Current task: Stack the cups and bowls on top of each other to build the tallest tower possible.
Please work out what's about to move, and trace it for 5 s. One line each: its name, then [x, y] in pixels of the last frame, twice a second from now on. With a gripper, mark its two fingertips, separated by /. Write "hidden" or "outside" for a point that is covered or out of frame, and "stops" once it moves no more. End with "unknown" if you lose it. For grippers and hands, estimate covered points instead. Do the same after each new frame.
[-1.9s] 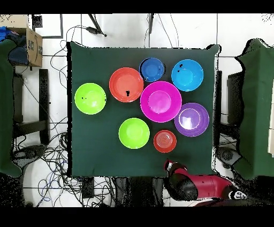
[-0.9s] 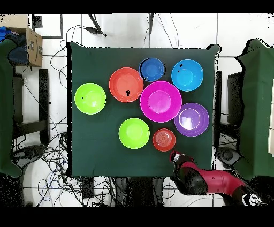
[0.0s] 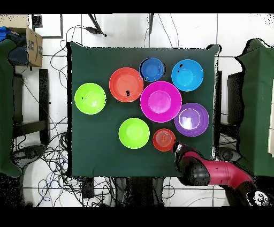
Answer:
small red bowl: [164, 140] [164, 140] [164, 140] [164, 140] [166, 141] [168, 143] [171, 144] stops
gripper: [177, 138]/[185, 141] [175, 134]/[183, 137] [166, 131]/[174, 134] [160, 133]/[167, 135] [161, 141]/[168, 143] [164, 142]/[171, 145] [170, 140]/[177, 143] [172, 136]/[179, 139] [172, 135]/[179, 138] [175, 144]/[182, 147] [174, 151]/[181, 155]

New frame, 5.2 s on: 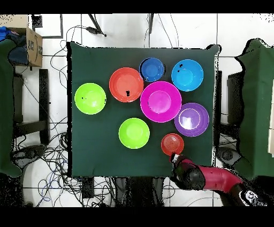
small red bowl: [173, 144] [170, 155] [170, 155] [170, 155] [170, 154] [170, 149] [169, 146] [168, 146] [168, 146] [167, 144] [172, 140]
gripper: [176, 145]/[182, 149] [173, 152]/[180, 156] [169, 154]/[176, 157] [169, 154]/[176, 157] [169, 154]/[176, 157] [170, 155]/[176, 158] [171, 153]/[177, 156] [169, 150]/[176, 153] [171, 151]/[174, 152] [174, 149]/[174, 149] [176, 145]/[176, 145]

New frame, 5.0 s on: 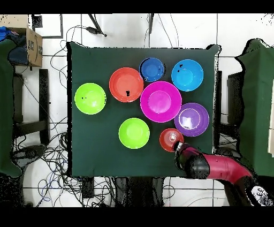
small red bowl: [172, 140] [173, 134] [168, 128] [165, 124] [165, 114] [165, 98] [156, 83] [150, 73] [151, 70] stops
gripper: [183, 140]/[183, 140] [181, 135]/[181, 135] [176, 130]/[176, 130] [177, 125]/[177, 125] [181, 114]/[181, 114] [178, 96]/[178, 96] [163, 80]/[163, 80] [160, 73]/[160, 73] [163, 72]/[163, 72] stops

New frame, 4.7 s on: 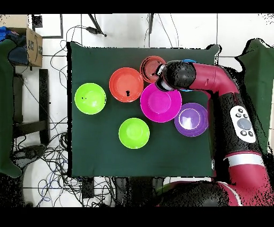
gripper: [165, 73]/[165, 73] [163, 72]/[163, 72] [163, 70]/[163, 70] [164, 69]/[164, 69] [163, 70]/[163, 70] [162, 70]/[163, 71] [157, 72]/[165, 77] [159, 73]/[166, 78] [160, 73]/[167, 78] [158, 71]/[165, 76] [156, 68]/[164, 73]

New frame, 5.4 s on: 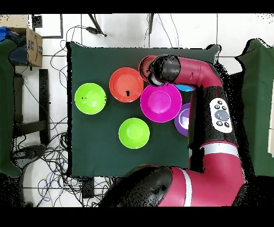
gripper: [156, 68]/[163, 73] [157, 69]/[164, 74] [157, 70]/[164, 75] [157, 68]/[164, 74] [158, 65]/[166, 71] [164, 62]/[172, 68] [165, 61]/[173, 67] [153, 77]/[162, 83] [146, 92]/[155, 98] [145, 103]/[154, 109] [144, 113]/[153, 119]

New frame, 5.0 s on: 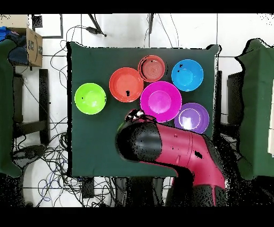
gripper: [144, 114]/[153, 120] [148, 120]/[157, 126] [148, 120]/[157, 126] [148, 122]/[156, 128] [148, 126]/[156, 131] [148, 128]/[156, 134] [146, 130]/[153, 135] [145, 133]/[152, 138] [144, 137]/[151, 141] [143, 140]/[150, 144] [144, 143]/[150, 148]

